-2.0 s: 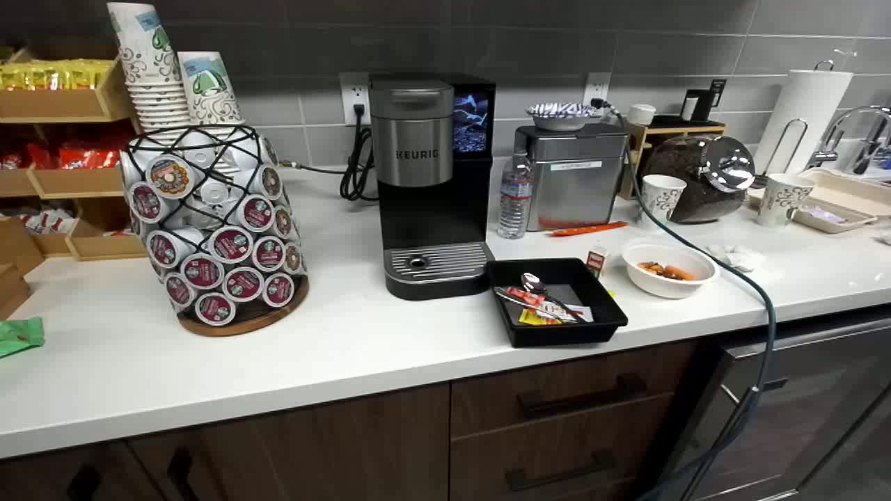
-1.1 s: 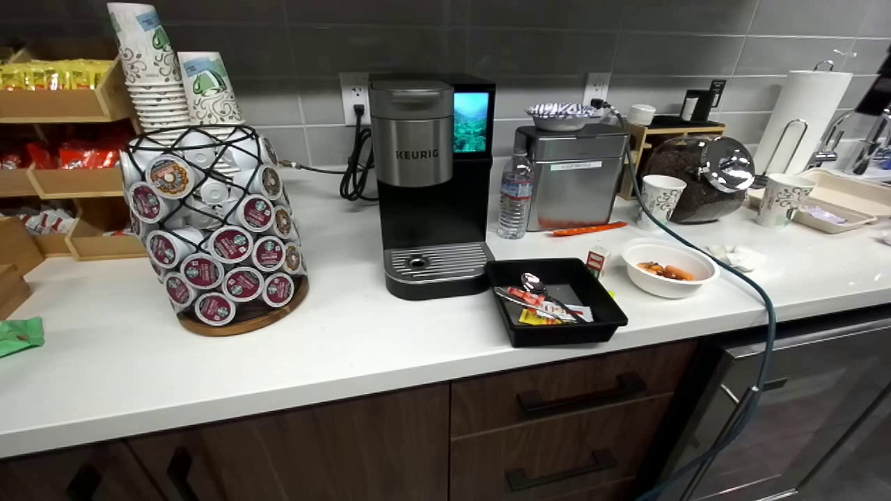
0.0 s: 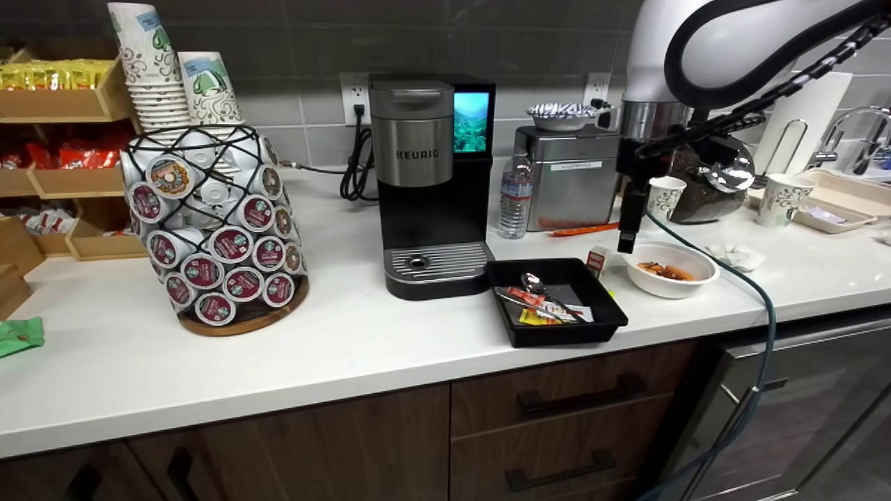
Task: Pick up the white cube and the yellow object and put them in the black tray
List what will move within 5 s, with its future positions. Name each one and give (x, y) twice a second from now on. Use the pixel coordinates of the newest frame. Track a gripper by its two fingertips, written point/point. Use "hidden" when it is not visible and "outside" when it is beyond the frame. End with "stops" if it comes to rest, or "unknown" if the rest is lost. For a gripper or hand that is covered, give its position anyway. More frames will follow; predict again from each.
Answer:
white printed block: (594, 264) (594, 264) (594, 264) (594, 264) (594, 264) (594, 264) hidden hidden hidden (564, 280) (562, 283)
gripper: (631, 230)/(626, 250) (626, 223)/(621, 243) (609, 235)/(602, 256) (607, 245)/(597, 266) (603, 258)/(591, 277) (600, 267)/(592, 277) (597, 258)/(591, 265) (603, 227)/(599, 238) (567, 256)/(567, 267) (557, 236)/(555, 258) (600, 209)/(593, 225)

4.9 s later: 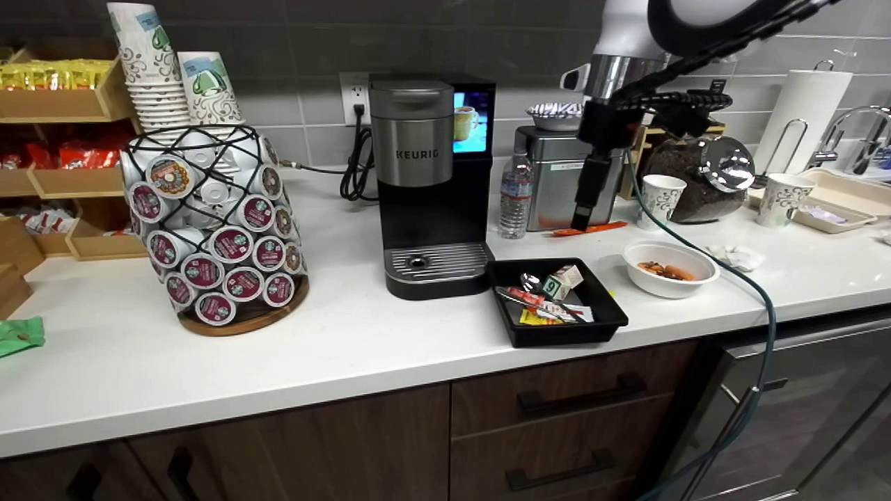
white bowl with food: (668, 269) (668, 269) (668, 269) (668, 269) (668, 268) (671, 266) (676, 266) (678, 266) (681, 266) stops
gripper: (585, 210)/(579, 228) (646, 232)/(635, 248) (655, 283)/(623, 295) (668, 299)/(637, 313) (650, 290)/(627, 309) (636, 292)/(614, 312) (627, 285)/(606, 304) (616, 284)/(597, 303) (619, 283)/(601, 301) (607, 289)/(592, 302) (615, 288)/(607, 294)

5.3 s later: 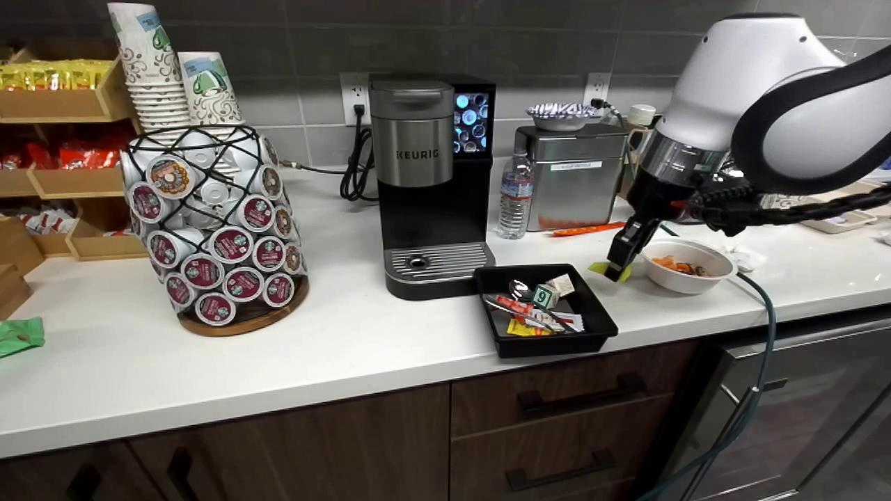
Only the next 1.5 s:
yellow object: (610, 270) (582, 287) (555, 303) (529, 319)
gripper: (619, 268)/(612, 276) (591, 253)/(586, 264) (543, 279)/(540, 291) (590, 263)/(591, 286)

